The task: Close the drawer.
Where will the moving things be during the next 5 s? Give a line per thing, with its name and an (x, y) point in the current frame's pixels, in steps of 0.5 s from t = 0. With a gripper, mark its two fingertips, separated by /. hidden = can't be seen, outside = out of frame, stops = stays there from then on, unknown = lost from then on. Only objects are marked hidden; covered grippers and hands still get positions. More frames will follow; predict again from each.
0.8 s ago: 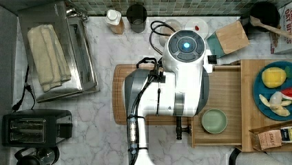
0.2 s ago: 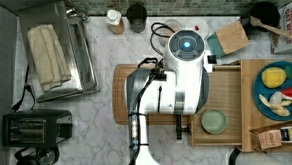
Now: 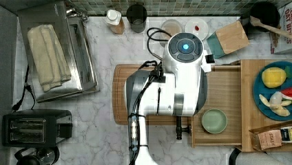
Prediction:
gripper: (175, 81)/(171, 78) (172, 82)/(168, 81) (164, 85)/(160, 84) (159, 83)/(155, 83) (157, 89)/(153, 89) (157, 94)/(154, 94) (157, 94)/(153, 94) (162, 106)/(159, 105) (168, 106)/(164, 105) (176, 101)/(172, 101) (181, 101)/(177, 101)

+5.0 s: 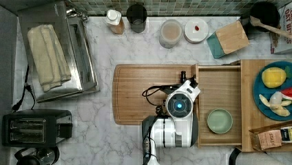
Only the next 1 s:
wooden drawer with black handle: (220, 105) (227, 105) (245, 105)
small green bowl: (220, 121) (227, 121) hidden
gripper: (181, 101)/(177, 101) (186, 100)/(182, 101) (207, 107)/(203, 107)

